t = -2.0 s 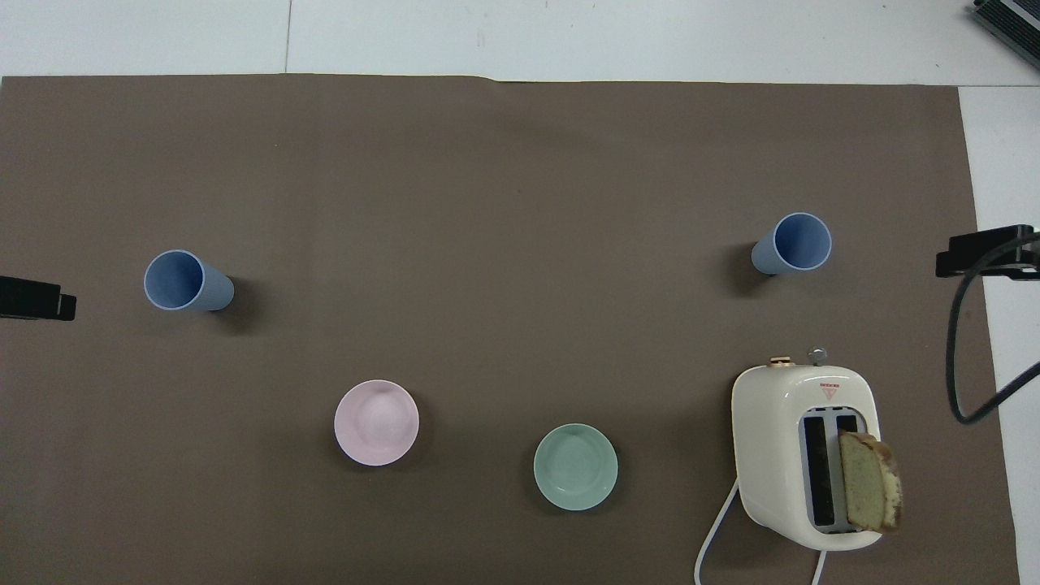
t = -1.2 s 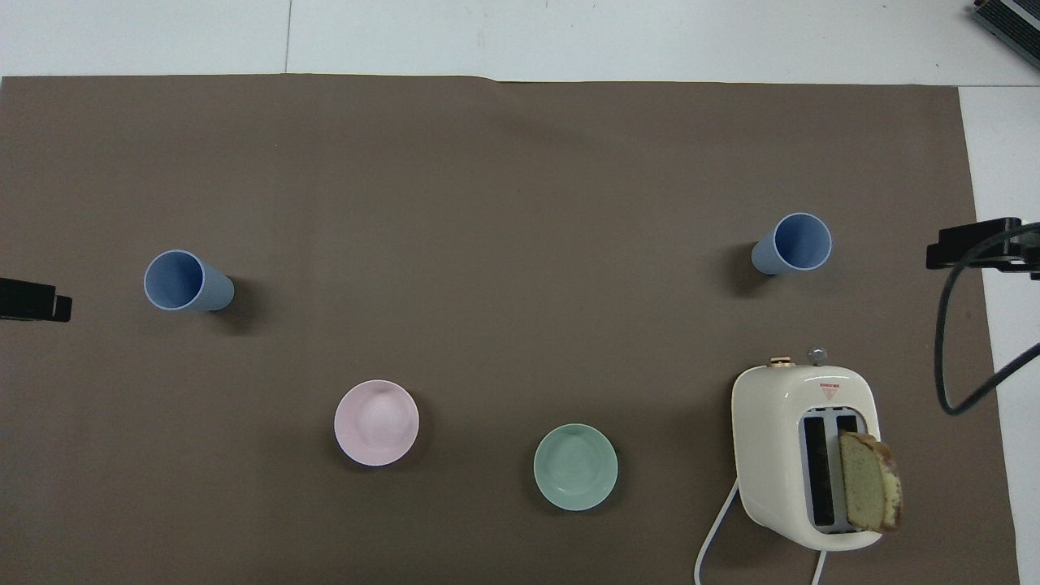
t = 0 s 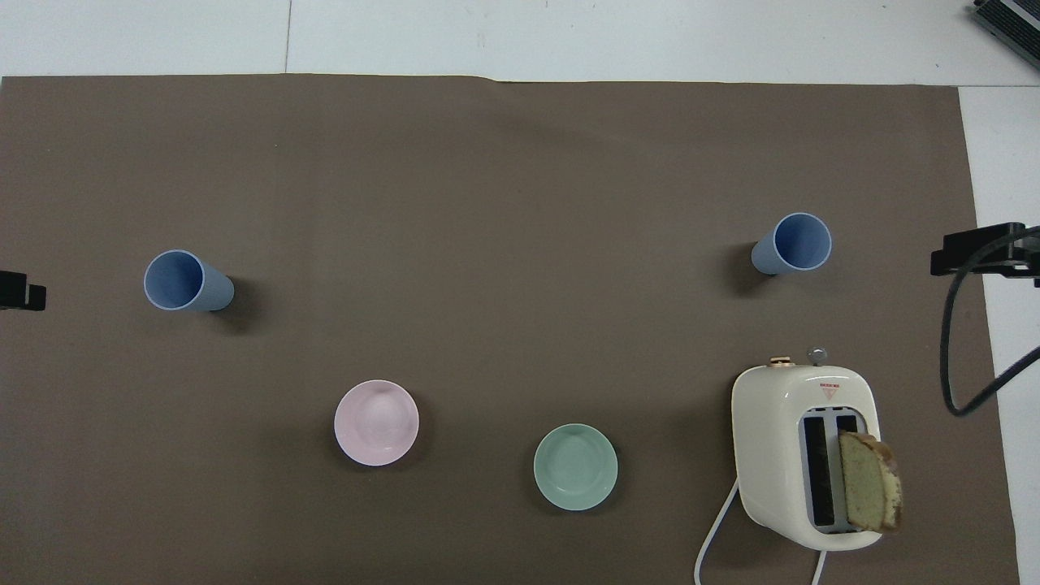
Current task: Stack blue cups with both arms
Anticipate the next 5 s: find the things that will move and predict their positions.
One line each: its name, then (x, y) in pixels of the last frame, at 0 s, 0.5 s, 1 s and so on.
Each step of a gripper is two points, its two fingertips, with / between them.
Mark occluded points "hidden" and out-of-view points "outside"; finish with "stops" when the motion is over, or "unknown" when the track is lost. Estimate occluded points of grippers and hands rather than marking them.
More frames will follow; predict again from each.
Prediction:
blue cup: (188, 283) (188, 283) (188, 283) (188, 283) (189, 282) (190, 281) (193, 249) (242, 214) (350, 214) (462, 240) (501, 260)
robot's left gripper: (33, 298)/outside (56, 267)/outside (106, 259)/(30, 272) (158, 262)/(93, 280) (181, 275)/(120, 296) (176, 286)/(144, 297) (144, 254)/(141, 255) (185, 212)/(182, 213) (345, 226)/(342, 227) (453, 252)/(451, 254) (483, 275)/(481, 276)
robot's right gripper: (1036, 275)/(939, 264) (1036, 275)/(939, 265) (1036, 275)/(939, 265) (1036, 275)/(939, 265) (1036, 275)/(939, 264) (1037, 275)/(940, 264) (1037, 276)/(940, 265) (1014, 252)/(922, 241) (951, 197)/(873, 187) (895, 192)/(828, 184) (863, 228)/(802, 220)

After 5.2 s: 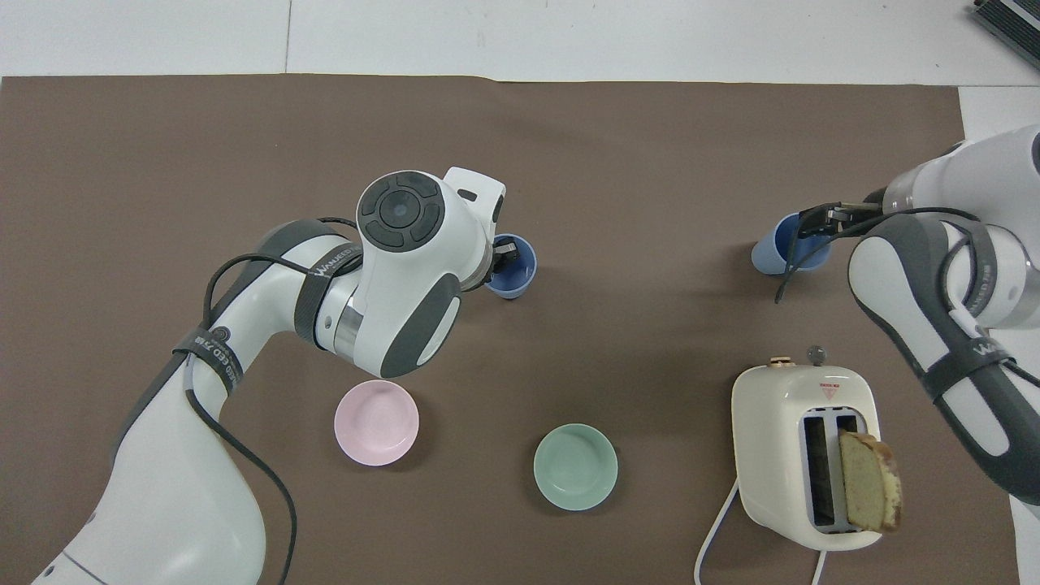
blue cup: (793, 244) (793, 244) (794, 244) (804, 238) (777, 224) (695, 221) (585, 232) (528, 251) (510, 253) (507, 255) (506, 262)
robot's left gripper: (483, 275)/(481, 276) (490, 272)/(470, 282) (453, 232)/(394, 263) (289, 219)/(216, 244) (160, 243)/(80, 252) (76, 275)/outside (60, 286)/outside (66, 286)/outside (69, 289)/outside (61, 289)/outside (60, 289)/outside
robot's right gripper: (861, 239)/(802, 232) (857, 253)/(800, 245) (833, 253)/(810, 250) (828, 247)/(824, 246) (809, 230)/(805, 230) (724, 229)/(720, 229) (617, 242)/(613, 241) (548, 267)/(544, 266) (543, 264)/(539, 263) (537, 265)/(533, 264) (535, 273)/(532, 272)

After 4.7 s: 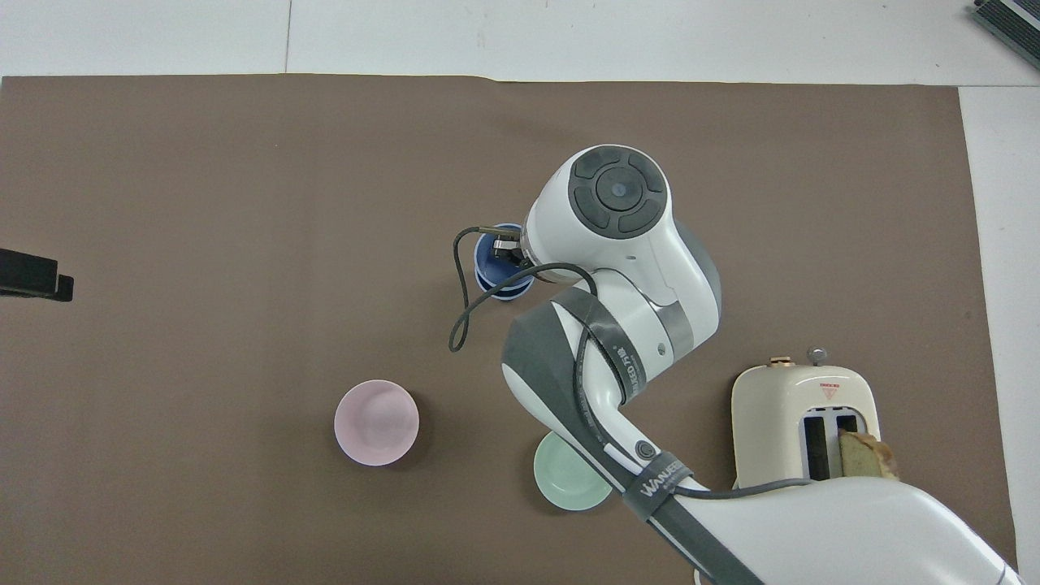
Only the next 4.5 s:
robot's right gripper: (537, 267)/(533, 267) (536, 277)/(532, 276) (545, 277)/(524, 273) (652, 263)/(580, 243) (862, 263)/(775, 244) (924, 276)/(830, 258) (937, 272)/(844, 256) (939, 273)/(844, 262) (934, 288)/(838, 278) (930, 291)/(835, 286)

